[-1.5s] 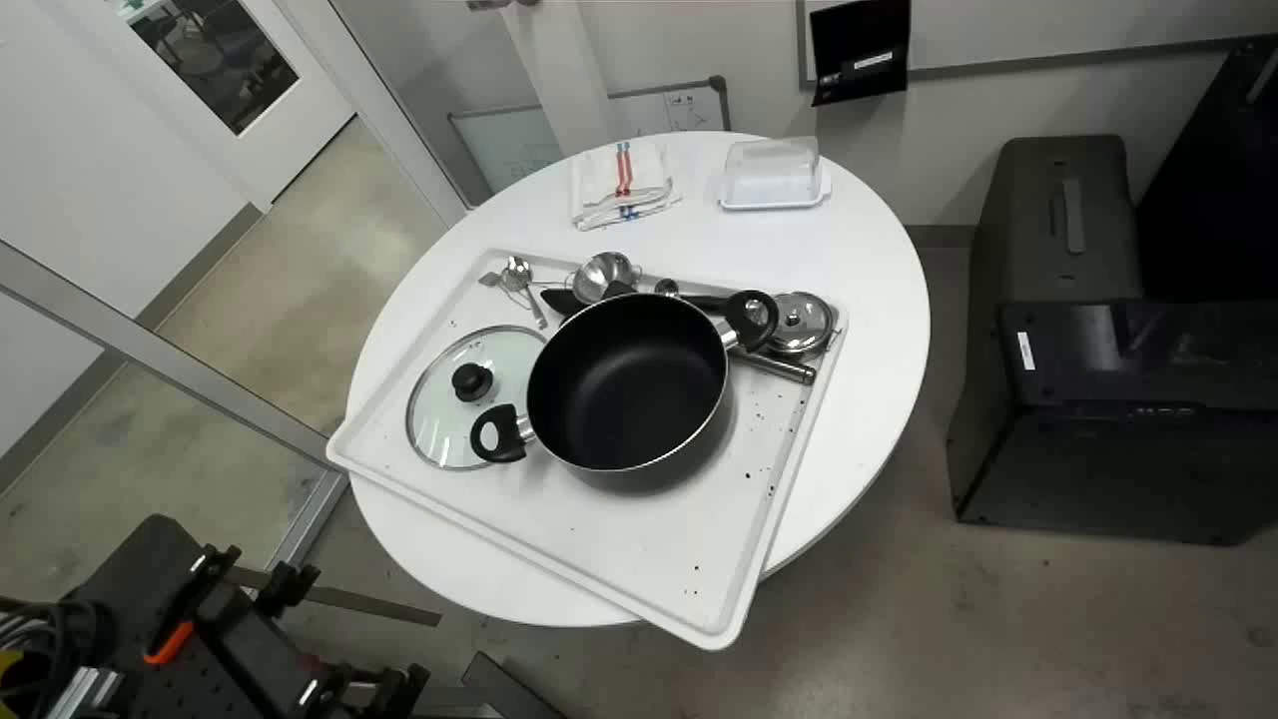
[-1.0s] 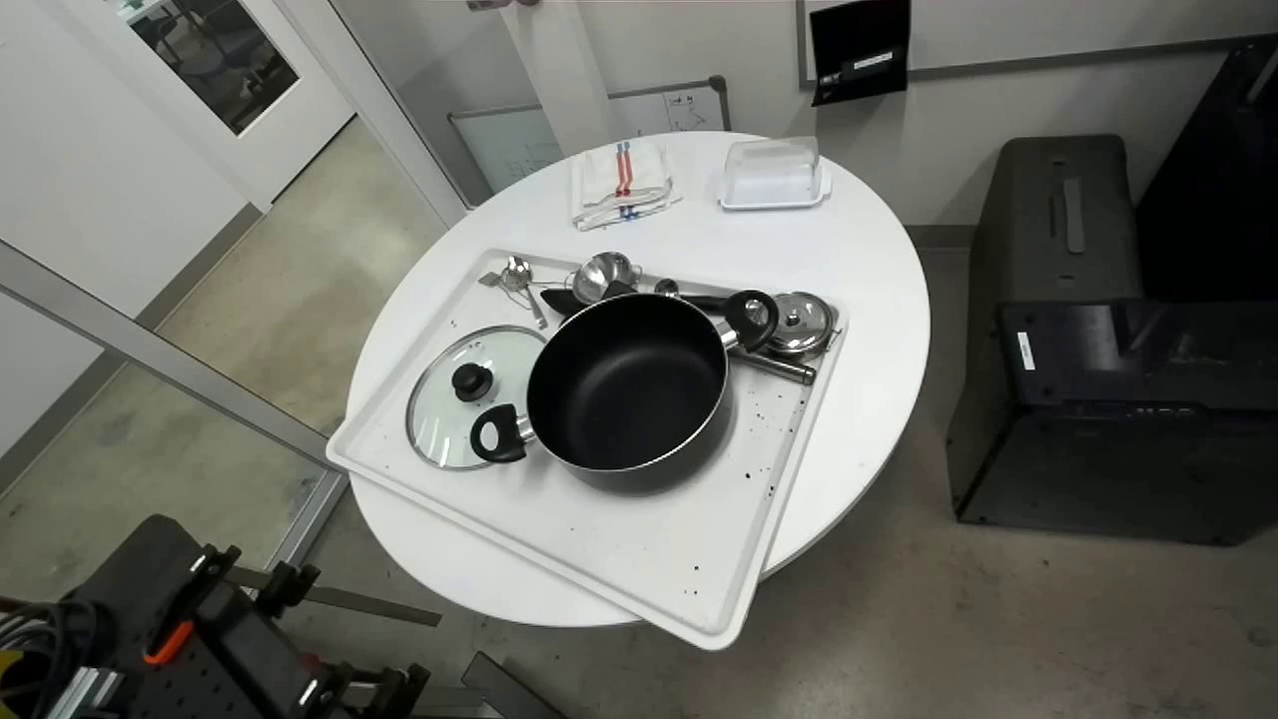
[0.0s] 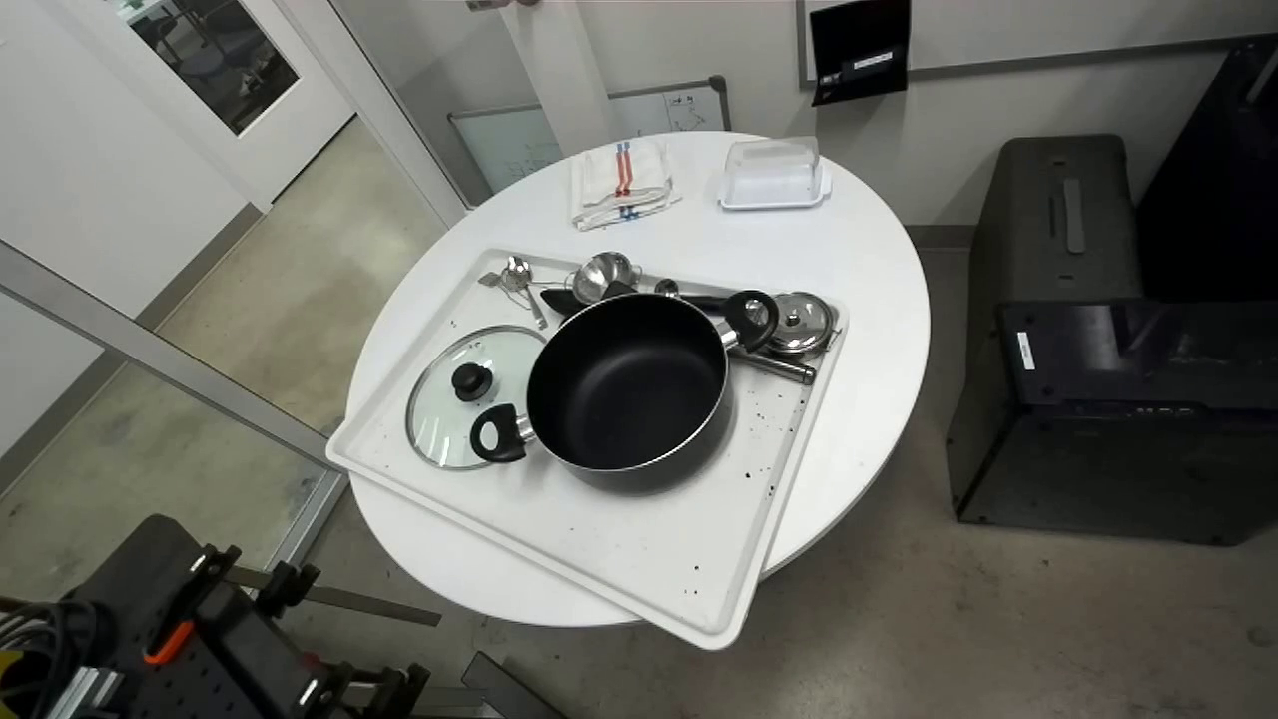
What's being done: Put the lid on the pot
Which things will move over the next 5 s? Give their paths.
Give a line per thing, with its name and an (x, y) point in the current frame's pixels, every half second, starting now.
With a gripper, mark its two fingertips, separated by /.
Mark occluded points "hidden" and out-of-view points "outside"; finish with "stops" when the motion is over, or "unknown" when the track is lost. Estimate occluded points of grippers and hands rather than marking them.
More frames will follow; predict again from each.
gripper: outside (217, 44)/(154, 74) (328, 144)/(261, 164) (407, 229)/(343, 248) (459, 295)/(399, 314) (472, 338)/(415, 357) (488, 366)/(430, 385) (485, 378)/(428, 398) (482, 374)/(427, 395) (492, 369)/(439, 390) (487, 375)/(458, 386)

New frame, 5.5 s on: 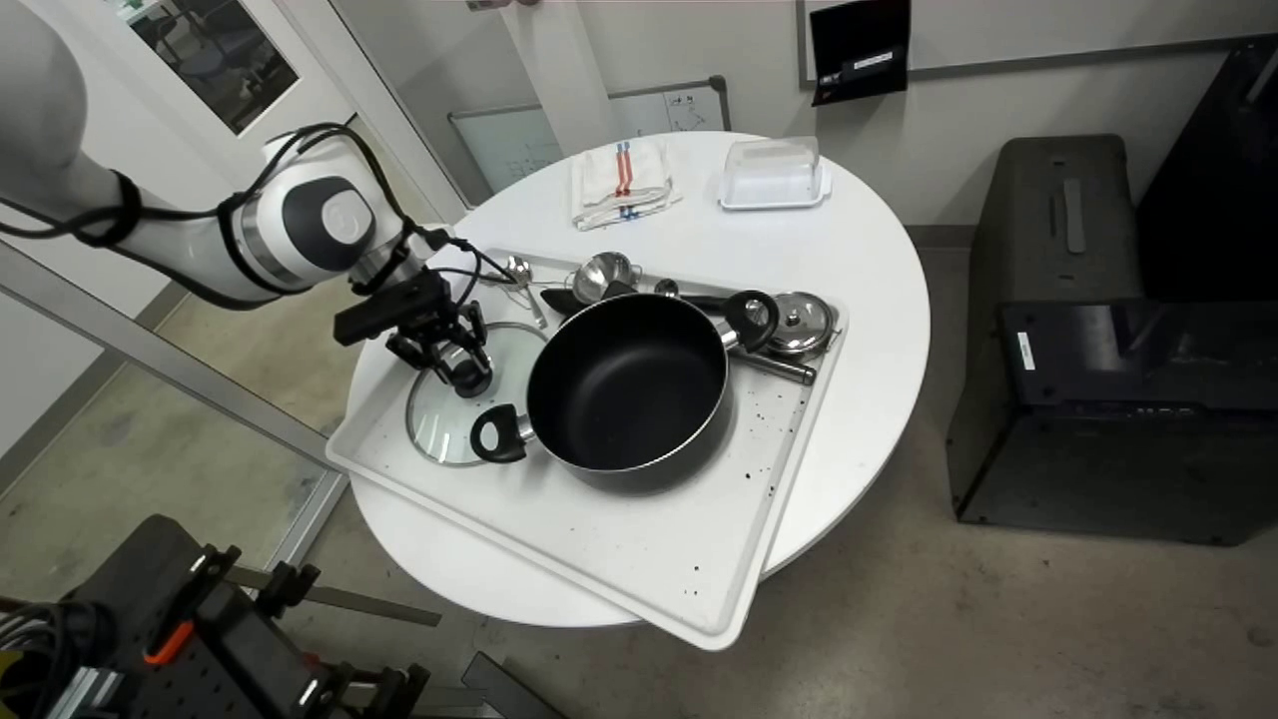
glass lid with black knob: (481, 391) (468, 362) (445, 316) (463, 303) (481, 291) (522, 306) (551, 313) (569, 326) (584, 342) (600, 358) (613, 364)
gripper: (486, 371)/(458, 383) (472, 343)/(444, 355) (448, 295)/(420, 309) (442, 268)/(411, 278) (481, 268)/(450, 270) (523, 288)/(495, 284) (555, 299)/(529, 289) (571, 308)/(546, 295) (590, 332)/(566, 315) (602, 351)/(581, 331) (615, 356)/(596, 334)

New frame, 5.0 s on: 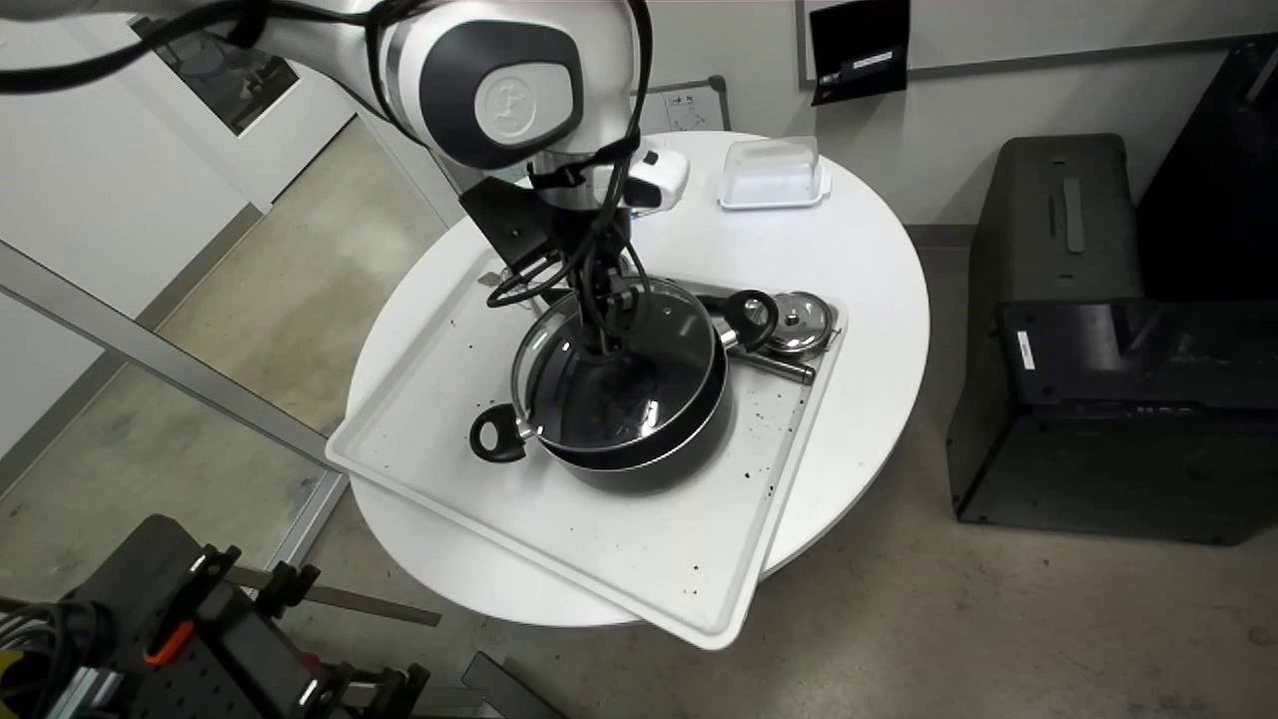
gripper: (615, 356)/(596, 334) (622, 360)/(605, 337) (623, 364)/(606, 339) (620, 371)/(605, 345) (623, 378)/(609, 351) (627, 378)/(613, 351) (630, 377)/(616, 350) (632, 372)/(617, 346) (630, 368)/(614, 343) (626, 363)/(611, 339) (628, 362)/(609, 334)

